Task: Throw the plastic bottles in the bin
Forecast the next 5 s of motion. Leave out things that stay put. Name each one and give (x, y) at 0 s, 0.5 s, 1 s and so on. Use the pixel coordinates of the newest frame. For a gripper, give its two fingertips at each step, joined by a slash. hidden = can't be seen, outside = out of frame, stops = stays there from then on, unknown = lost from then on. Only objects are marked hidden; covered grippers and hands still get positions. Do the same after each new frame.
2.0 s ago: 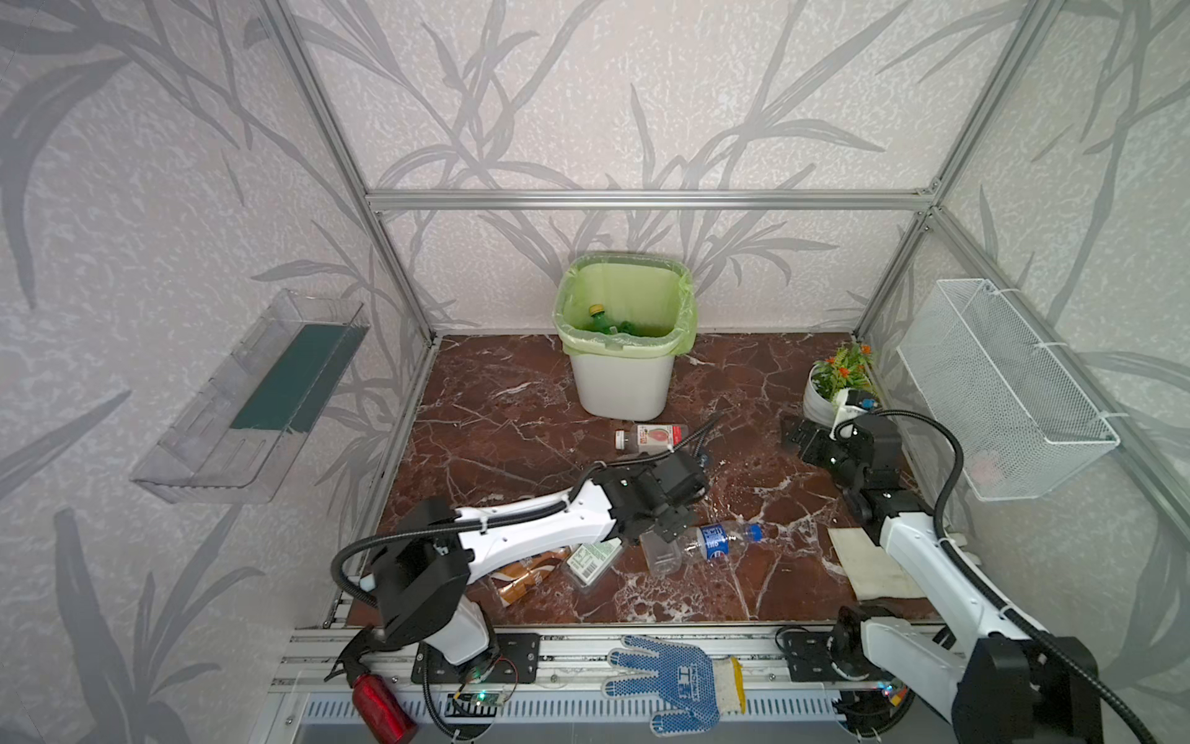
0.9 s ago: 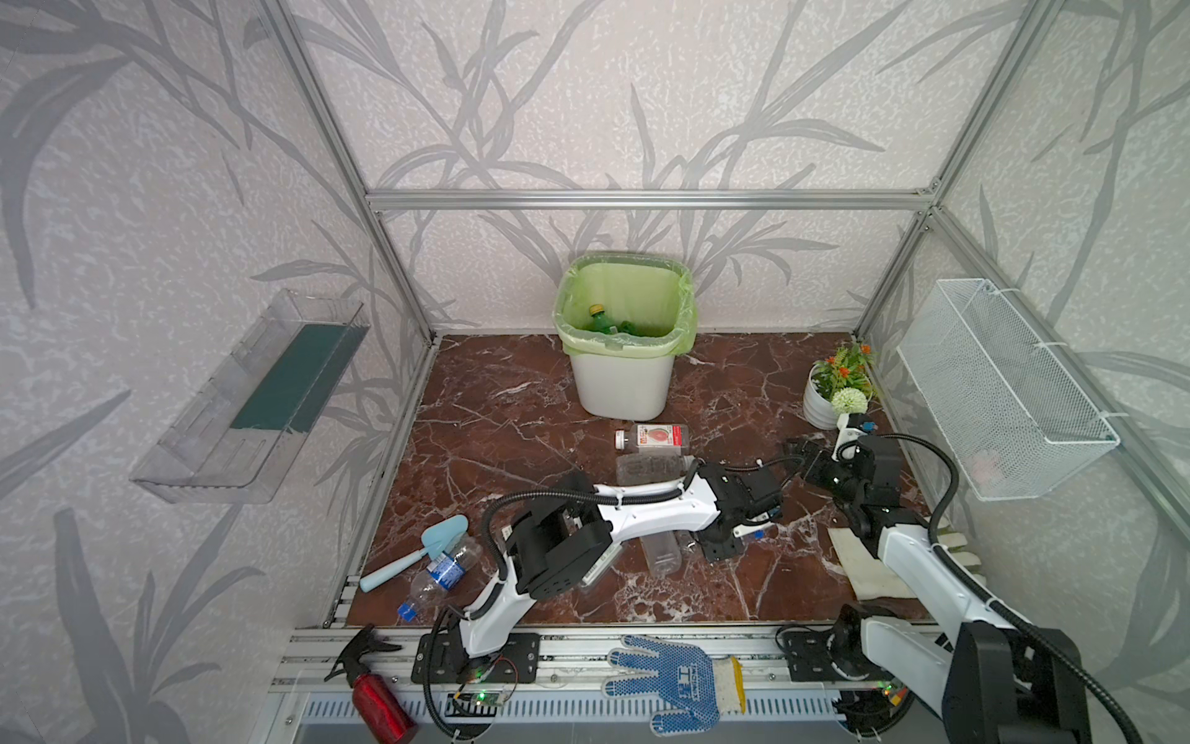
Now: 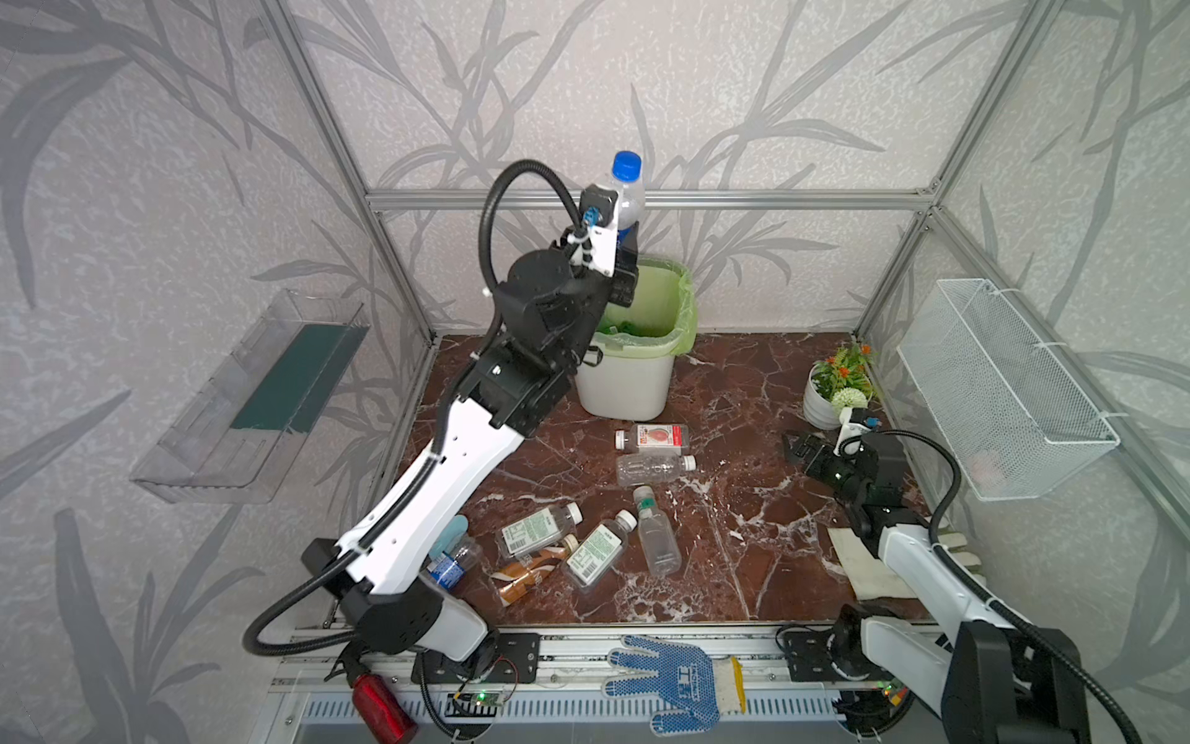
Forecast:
blue-label water bottle: (623, 206) (632, 291) (638, 325) (638, 325) (638, 325) (638, 325) (638, 325) (638, 325) (638, 325) (638, 325) hidden
orange-brown label bottle: (530, 573) (530, 573) (530, 573) (530, 573) (530, 573) (530, 576) (526, 578) (524, 566) (528, 534) (598, 356) (617, 280)
robot's left gripper: (610, 217)/(640, 227) (615, 268)/(667, 284) (547, 288)/(608, 298) (459, 385)/(516, 373) (432, 422)/(484, 398) (432, 427)/(483, 401) (440, 427)/(491, 403) (443, 428)/(493, 405) (443, 436)/(493, 413) (450, 438)/(500, 419) (456, 438)/(506, 421)
robot's right gripper: (784, 433)/(819, 449) (781, 433)/(814, 450) (764, 429)/(798, 441) (663, 442)/(697, 425) (558, 538)/(567, 494) (535, 591)/(530, 547) (523, 602)/(514, 561) (519, 595)/(512, 564) (529, 554)/(526, 519) (609, 347)/(630, 314) (606, 298)/(639, 276)

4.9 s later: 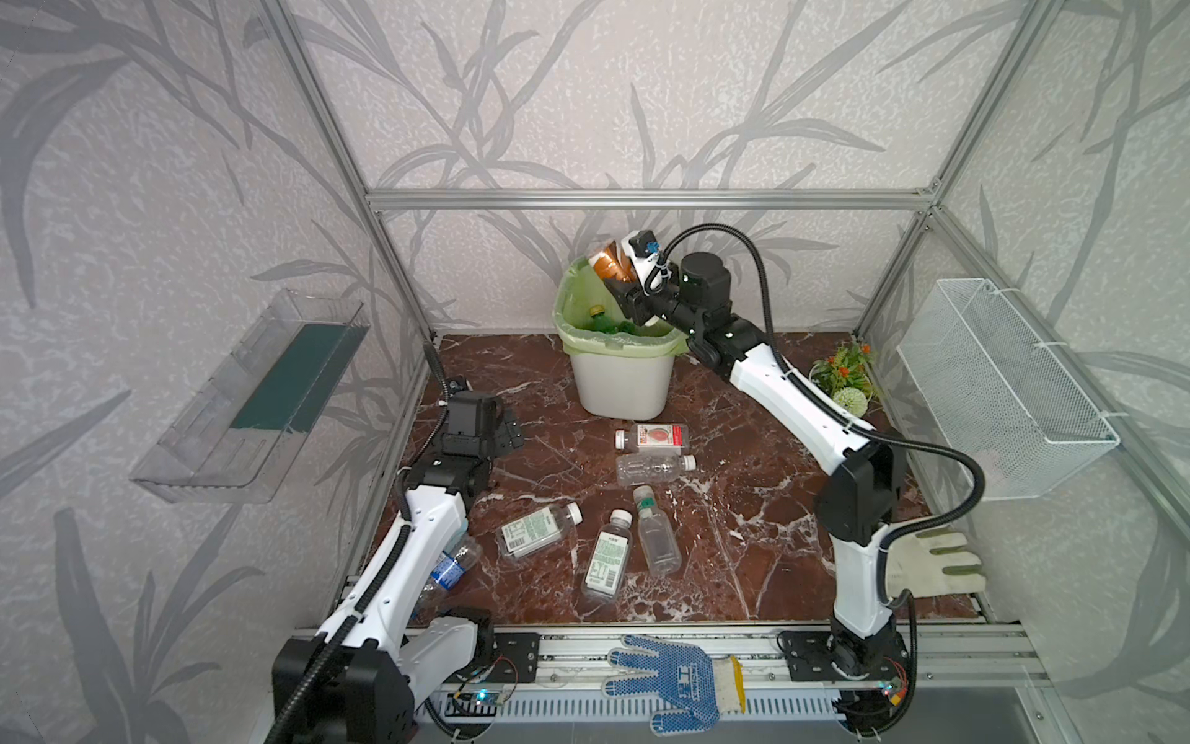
orange-brown label bottle: (615, 272) (623, 316) (623, 316) (623, 316) (623, 316) (623, 316) (626, 318) (632, 322) stops
pale-green label bottle: (608, 556) (608, 556) (608, 556) (608, 556) (609, 558) (596, 467) (607, 366) (652, 328) (663, 329) stops
robot's left gripper: (456, 438)/(506, 421) (462, 434)/(514, 420) (550, 463)/(601, 473) (587, 526)/(633, 541) (600, 546)/(636, 558) (601, 497)/(630, 506) (546, 260)/(588, 264) (621, 251)/(674, 263) (542, 270)/(607, 279) (496, 405)/(552, 402) (492, 422)/(545, 414)
robot's right gripper: (604, 279)/(628, 261) (658, 222)/(714, 193) (726, 372)/(773, 364) (765, 401)/(813, 405) (764, 407)/(811, 411) (763, 408)/(810, 412) (765, 399)/(811, 403) (764, 398)/(810, 402) (699, 427)/(744, 424) (639, 510)/(684, 494) (639, 538)/(673, 523)

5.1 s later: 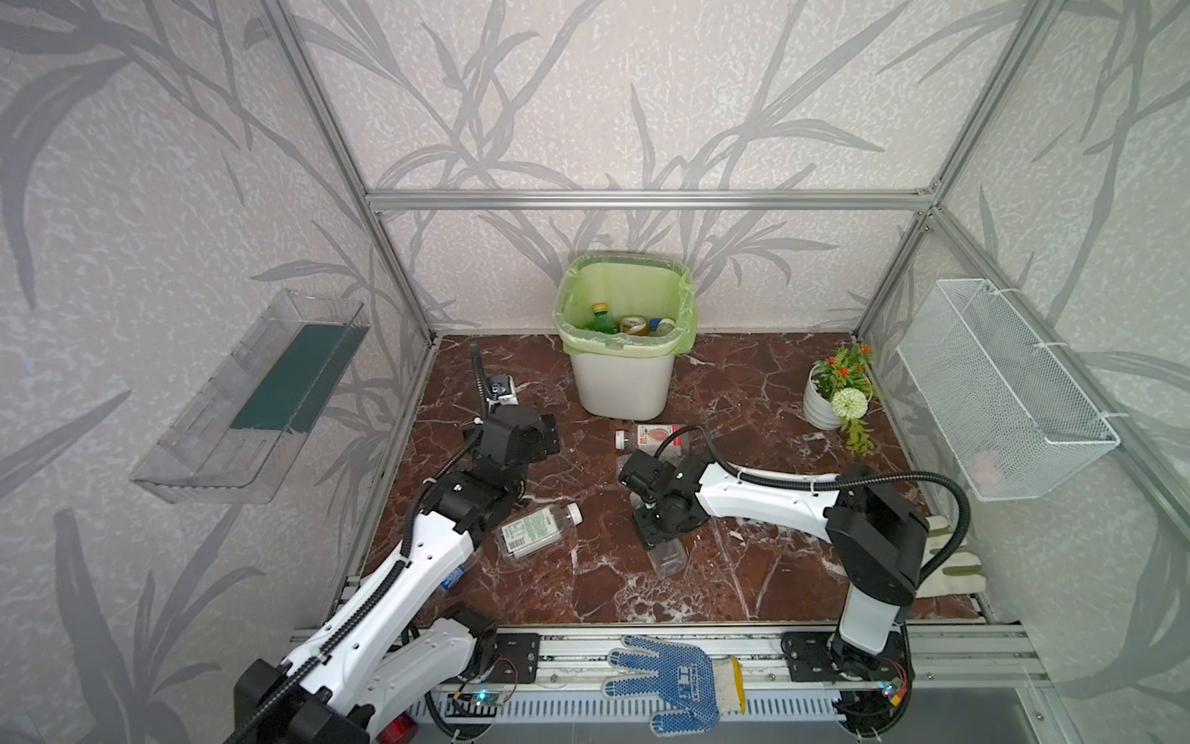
clear bottle with green neck: (658, 534) (640, 478) (633, 351) (630, 293) (645, 309) stops
pale-green label bottle: (537, 530) (537, 530) (537, 530) (537, 530) (537, 530) (537, 530) (537, 530) (535, 534) (519, 434) (507, 303) (551, 258)
robot's left gripper: (490, 423)/(543, 414) (489, 428)/(541, 418) (498, 439)/(547, 432) (501, 439)/(551, 433) (508, 425)/(558, 434) (534, 470)/(565, 501) (534, 507)/(561, 542) (533, 517)/(556, 548) (541, 493)/(561, 516) (416, 290)/(472, 296) (603, 260)/(653, 267)
robot's right gripper: (641, 540)/(669, 528) (623, 485)/(647, 471) (697, 282)/(731, 266) (615, 313)/(658, 296) (681, 268)/(734, 255) (754, 356)/(800, 361) (778, 379)/(822, 390) (777, 378)/(819, 391) (780, 384)/(822, 398) (786, 383)/(827, 397) (782, 394)/(822, 409)

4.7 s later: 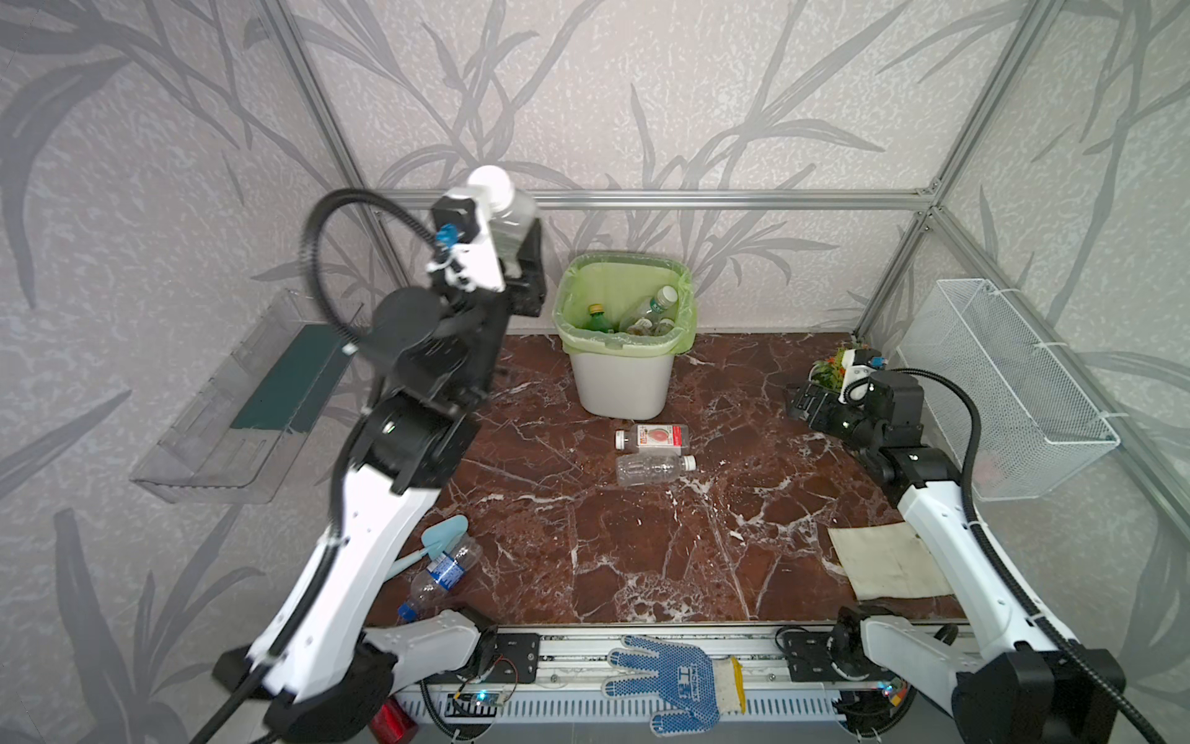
pale-green label bottle: (504, 221) (592, 290) (621, 312) stops
robot's left gripper: (494, 218)/(542, 224) (587, 247)/(643, 253) (445, 337)/(508, 323) (422, 475)/(474, 449) (423, 555)/(441, 497) (428, 586)/(430, 526) (431, 589)/(428, 532) (429, 599)/(424, 547) (439, 600)/(429, 557) (444, 597)/(436, 564) (445, 585)/(438, 560)
robot's right gripper: (785, 388)/(825, 402) (786, 399)/(826, 412) (785, 407)/(825, 422) (776, 412)/(814, 427) (771, 416)/(809, 429) (770, 419)/(808, 432) (768, 414)/(807, 426) stops

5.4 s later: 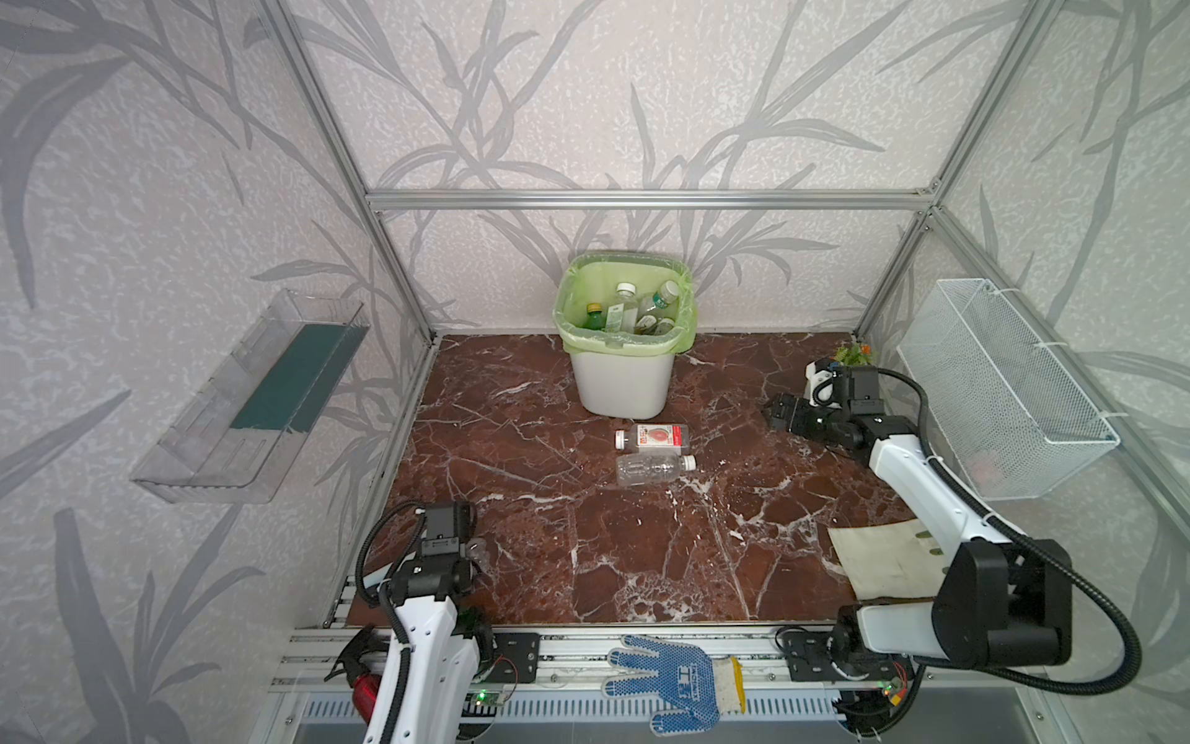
blue-label water bottle: (443, 575) (442, 505) (436, 346) (476, 208) (615, 300) (642, 320) stops
clear bottle with white cap: (654, 469) (654, 469) (654, 469) (654, 469) (654, 469) (654, 469) (654, 469) (654, 469) (656, 487) (635, 414) (590, 270)
robot's left gripper: (448, 579)/(442, 555) (446, 515)/(447, 491) (435, 339)/(444, 319) (499, 197)/(515, 184) (579, 261)/(625, 247) (527, 257)/(582, 245) (592, 379)/(640, 404) (647, 446)/(670, 485) (652, 471)/(665, 501) (665, 447)/(676, 469) (546, 229)/(583, 241)
robot's right gripper: (763, 410)/(802, 422) (757, 411)/(797, 423) (758, 404)/(799, 415) (775, 392)/(819, 403) (785, 393)/(830, 406) (778, 399)/(822, 412) (751, 413)/(795, 424) (765, 422)/(809, 435) stops

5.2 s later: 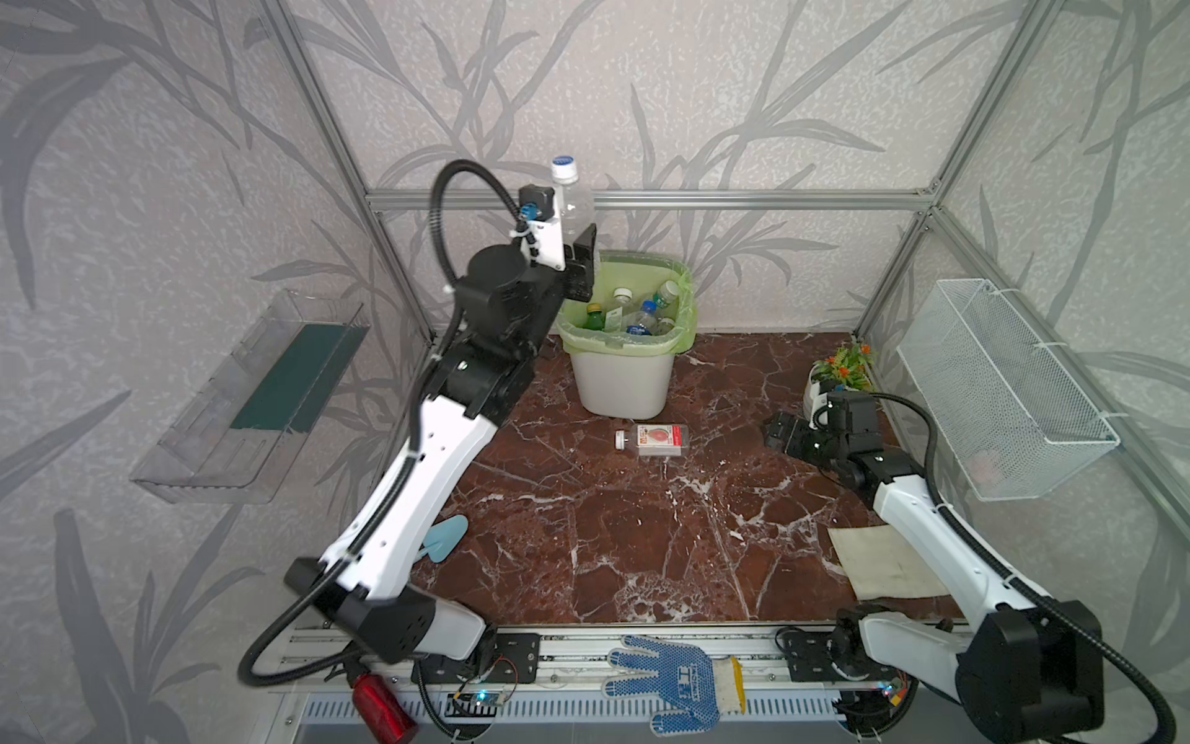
clear bottle with white cap: (573, 212) (586, 247) (599, 282) (610, 311) stops
robot's left gripper: (563, 223)/(595, 229) (545, 252)/(603, 256) (497, 335)/(553, 330) (466, 444)/(512, 421) (472, 451)/(516, 427) (473, 455)/(516, 430) (474, 455)/(517, 431) (475, 462)/(518, 438) (475, 463)/(518, 439) (478, 463)/(521, 439) (489, 464)/(530, 442)
robot's right gripper: (762, 425)/(803, 441) (765, 424)/(806, 439) (734, 426)/(777, 432) (665, 442)/(698, 416) (645, 461)/(667, 423) (646, 465)/(663, 437) (654, 491)/(675, 466) (639, 470)/(679, 450) (641, 475)/(682, 464) (646, 463)/(688, 456) (651, 464)/(682, 434)

